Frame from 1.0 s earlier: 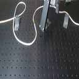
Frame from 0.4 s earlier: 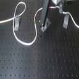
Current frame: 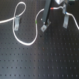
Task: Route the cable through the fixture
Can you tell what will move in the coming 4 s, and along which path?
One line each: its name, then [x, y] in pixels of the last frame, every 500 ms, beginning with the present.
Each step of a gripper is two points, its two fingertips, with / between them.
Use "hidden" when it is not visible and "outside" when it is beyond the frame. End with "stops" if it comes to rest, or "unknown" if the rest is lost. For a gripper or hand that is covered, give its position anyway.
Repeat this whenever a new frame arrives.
robot gripper: [64, 14]/[65, 13] [67, 13]/[68, 13] [67, 13]/[68, 12] [65, 13]/[66, 13] [66, 13]/[67, 13] [64, 14]/[65, 13] [63, 14]/[65, 13] [63, 15]/[64, 14] [63, 15]/[64, 14]

